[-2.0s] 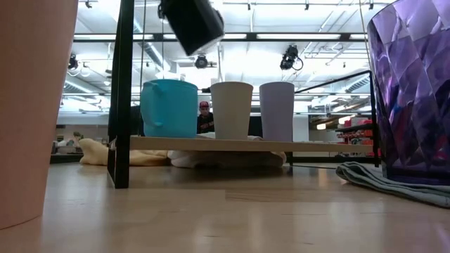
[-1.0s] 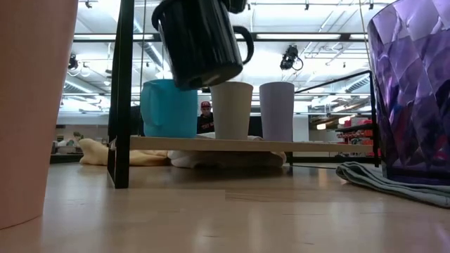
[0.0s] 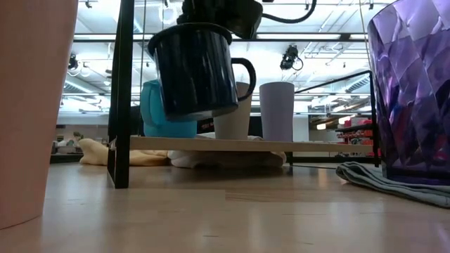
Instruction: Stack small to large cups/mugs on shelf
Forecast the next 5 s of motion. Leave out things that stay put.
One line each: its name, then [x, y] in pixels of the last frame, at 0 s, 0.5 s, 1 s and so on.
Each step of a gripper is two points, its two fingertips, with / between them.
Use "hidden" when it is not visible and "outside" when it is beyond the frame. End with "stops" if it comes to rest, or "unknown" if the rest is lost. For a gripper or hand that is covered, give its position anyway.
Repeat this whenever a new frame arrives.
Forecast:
dark enamel mug: [196, 72] [194, 71] [193, 78] [193, 81] [194, 81] [195, 84] [196, 87] [196, 90] [197, 93] [197, 96] [197, 96]
robot's left gripper: [193, 79]/[192, 78] [193, 79]/[192, 78] [193, 86]/[192, 85] [193, 89]/[193, 88] [193, 87]/[192, 86] [193, 87]/[192, 86] [194, 90]/[194, 89] [195, 97]/[194, 97] [195, 98]/[195, 97] [195, 97]/[193, 94] [195, 97]/[192, 90]

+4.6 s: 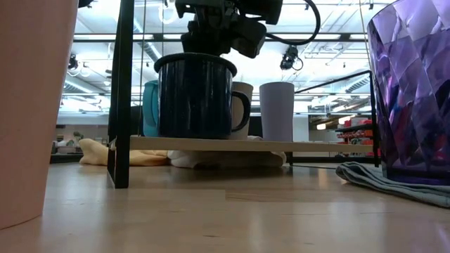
tall pink cup: [25, 103] [25, 103] [25, 103] [25, 103] [25, 103] [25, 103] [29, 104] [39, 107] [49, 109] [55, 111] [55, 111]
robot's left gripper: [195, 98]/[193, 94] [195, 98]/[191, 89] [196, 96]/[191, 83] [208, 65]/[203, 48] outside outside outside outside outside outside [55, 7]/outside

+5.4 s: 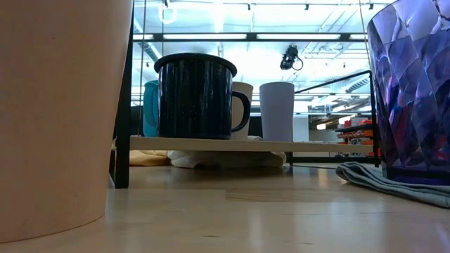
tall pink cup: [55, 111] [52, 110] [49, 110] hidden hidden hidden [310, 1] [290, 15] [277, 35] [271, 46] [262, 52]
robot's left gripper: [44, 27]/[56, 6] [51, 34]/[61, 16] [51, 28]/[51, 27] outside outside outside outside [254, 9]/[254, 9] [258, 26]/[258, 25] [249, 45]/[249, 45] [237, 48]/[237, 48]

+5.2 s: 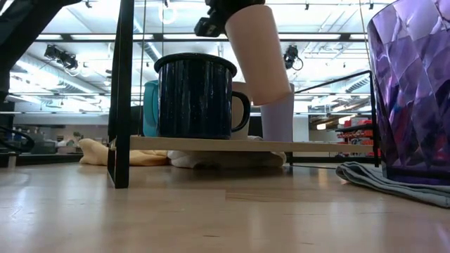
tall pink cup: [258, 54] [268, 73] [266, 77] [262, 79] [259, 82] [257, 90] [258, 92] [259, 93] stops
robot's left gripper: [239, 47]/[239, 47] [248, 61]/[248, 61] [248, 65]/[248, 64] [243, 67]/[243, 67] [242, 68]/[242, 68] [241, 75]/[241, 74] [243, 82]/[243, 82] [240, 85]/[240, 85] [237, 88]/[240, 86] [239, 88]/[242, 85] [239, 83]/[245, 79]

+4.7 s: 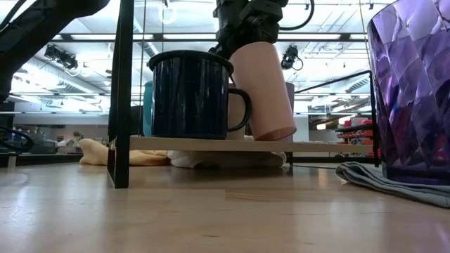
robot's left gripper: [238, 88]/[243, 84] [242, 73]/[247, 69] [244, 71]/[250, 66] [245, 68]/[253, 61] outside outside outside outside [147, 3]/outside [133, 22]/[132, 20] outside

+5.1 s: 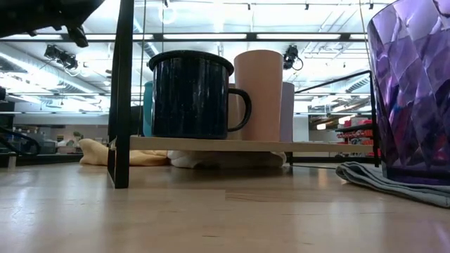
faceted purple tumbler: [419, 90] [419, 90] [419, 90] [419, 90] [418, 89] [417, 87] [418, 72] [370, 60] [325, 71] [315, 83] [314, 87]
robot's left gripper: outside [108, 21]/[108, 21] [108, 35]/[108, 35] [108, 36]/[108, 35] [109, 38]/[108, 36] stops
robot's right gripper: outside outside outside outside/[391, 5] [397, 31]/[382, 52] [401, 55]/[384, 73] [398, 54]/[398, 55] [347, 34]/[347, 34] [327, 54]/[327, 54] [319, 75]/[319, 75] [316, 74]/[316, 74]

